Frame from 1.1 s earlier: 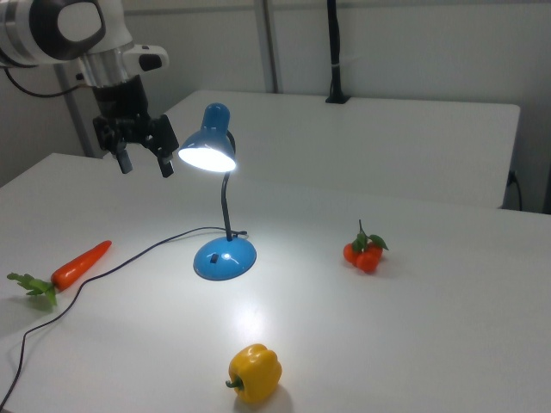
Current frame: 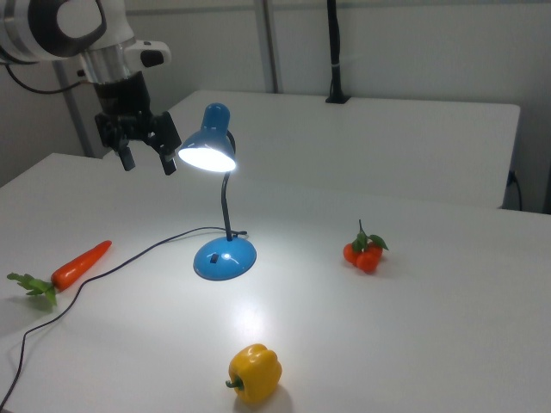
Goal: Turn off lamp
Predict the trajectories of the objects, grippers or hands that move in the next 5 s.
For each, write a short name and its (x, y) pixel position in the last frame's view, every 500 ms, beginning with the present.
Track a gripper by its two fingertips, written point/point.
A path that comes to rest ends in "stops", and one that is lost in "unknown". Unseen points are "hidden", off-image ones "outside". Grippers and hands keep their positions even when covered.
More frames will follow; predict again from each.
black robot gripper: (130, 169)/(169, 173) (139, 174)/(163, 176) (149, 180)/(157, 180) (165, 209)/(170, 208) (183, 243)/(188, 241) (200, 257)/(205, 255) (211, 264)/(216, 262) stops

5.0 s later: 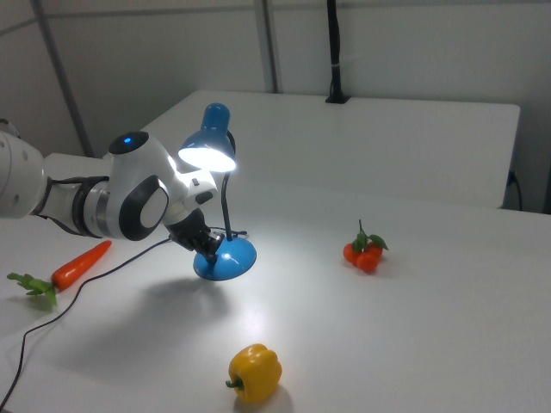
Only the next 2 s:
black robot gripper: (211, 262)/(215, 260) (210, 265)/(214, 263) (199, 266)/(204, 264) (179, 245)/(183, 243) (159, 206)/(164, 205)

